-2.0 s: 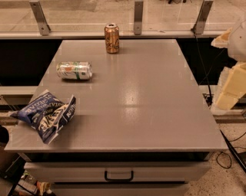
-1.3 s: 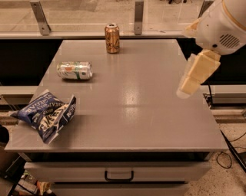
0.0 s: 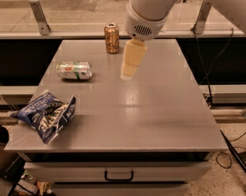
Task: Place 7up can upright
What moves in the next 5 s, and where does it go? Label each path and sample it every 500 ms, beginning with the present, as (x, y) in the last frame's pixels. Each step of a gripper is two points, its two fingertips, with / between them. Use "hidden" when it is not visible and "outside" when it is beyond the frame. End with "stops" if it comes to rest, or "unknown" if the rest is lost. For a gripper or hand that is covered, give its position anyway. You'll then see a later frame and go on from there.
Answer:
robot gripper with yellow fingers: (126, 78)/(130, 25) (116, 76)/(121, 26) (107, 74)/(111, 26) (97, 73)/(101, 28) (85, 75)/(89, 34) (77, 76)/(80, 37) (74, 78)/(76, 39) (71, 80)/(72, 41) (70, 80)/(71, 42) (68, 80)/(69, 42) (68, 80)/(71, 43)

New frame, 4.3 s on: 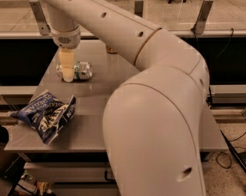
white and green 7up can: (75, 71) (75, 71) (75, 71) (74, 71) (73, 71) (73, 71) (73, 71) (73, 69) (75, 63) (76, 57) (76, 53)
robot gripper with yellow fingers: (68, 80)/(70, 42) (67, 80)/(70, 43) (69, 82)/(73, 45) (70, 80)/(73, 52) (71, 78)/(72, 58) (71, 76)/(72, 63) (71, 76)/(72, 63) (72, 74)/(73, 61) (74, 69)/(76, 55) (76, 64)/(78, 50) (76, 60)/(78, 46)

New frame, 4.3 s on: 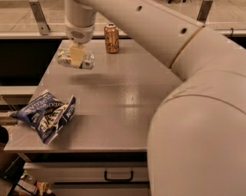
white and green 7up can: (76, 59) (76, 55) (76, 50) (75, 49) (73, 53) (71, 54) (70, 55) (71, 55) (74, 57) (79, 59) (80, 59)
robot gripper with yellow fingers: (76, 66)/(78, 51) (76, 62)/(78, 47) (76, 58)/(78, 43) (75, 56)/(77, 41) (74, 60)/(76, 45) (72, 62)/(75, 47) (70, 63)/(75, 48) (71, 63)/(76, 49) (74, 64)/(79, 51) (77, 67)/(83, 54) (78, 67)/(84, 55)

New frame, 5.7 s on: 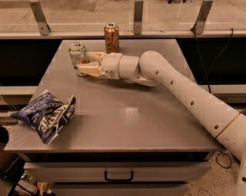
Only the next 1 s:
robot gripper with yellow fingers: (78, 67)/(84, 55) (76, 71)/(84, 55) (74, 80)/(87, 54)

